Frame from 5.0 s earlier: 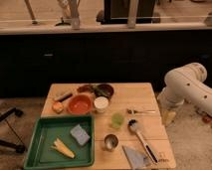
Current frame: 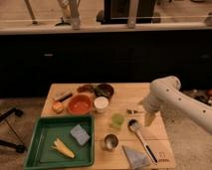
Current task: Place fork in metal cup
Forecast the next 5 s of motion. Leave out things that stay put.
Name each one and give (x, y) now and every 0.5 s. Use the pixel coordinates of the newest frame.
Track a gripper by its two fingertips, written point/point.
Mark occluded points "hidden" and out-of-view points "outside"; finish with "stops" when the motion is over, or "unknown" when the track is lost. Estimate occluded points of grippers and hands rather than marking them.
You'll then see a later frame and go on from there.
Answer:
metal fork: (140, 111) (140, 111) (140, 111) (140, 112) (140, 112) (141, 113) (141, 114) (142, 114) (142, 115) stops
robot's right gripper: (146, 126)/(138, 106) (144, 128)/(137, 107) (144, 130)/(136, 110) (144, 130)/(137, 110) (146, 126)/(139, 107) (145, 125)/(138, 107) (145, 124)/(138, 107) (145, 126)/(138, 109) (143, 121)/(140, 114) (142, 118)/(141, 116) (142, 119)/(141, 117)

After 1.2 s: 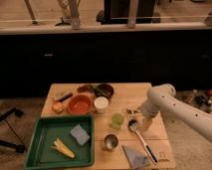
metal fork: (140, 111) (140, 112) (141, 113) (141, 113) (142, 114) (142, 115) (142, 115) (143, 116) (142, 118) (140, 120) (138, 123)
robot's right gripper: (143, 130)/(136, 111) (145, 128)/(138, 108) (146, 126)/(138, 107) (145, 124)/(137, 106) (146, 124)/(138, 107) (144, 124)/(139, 112) (143, 119)/(141, 116) (142, 119)/(141, 116) (143, 119)/(142, 117) (142, 119)/(140, 116) (140, 119)/(139, 117)

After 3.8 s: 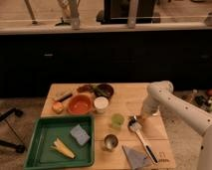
metal fork: (143, 116) (141, 119) (139, 122) (137, 125) (135, 128) (133, 130) (131, 133) (129, 136) (127, 139) (125, 142) (124, 144)
robot's right gripper: (142, 119)/(141, 117) (142, 118)/(141, 116) (141, 118)/(140, 116) (140, 121)/(139, 119) (137, 124)/(135, 121) (135, 128)/(133, 125) (132, 134)/(131, 131) (131, 139)/(129, 137) (130, 142)/(128, 139) (127, 143)/(125, 141) (125, 145)/(123, 142)

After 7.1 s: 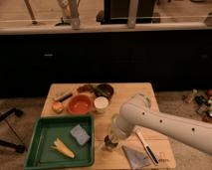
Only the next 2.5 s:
robot's right gripper: (111, 140)/(110, 139) (109, 140)/(108, 139) (110, 140)/(109, 139) (112, 140)/(110, 138) (116, 146)/(105, 132) (120, 149)/(104, 128)

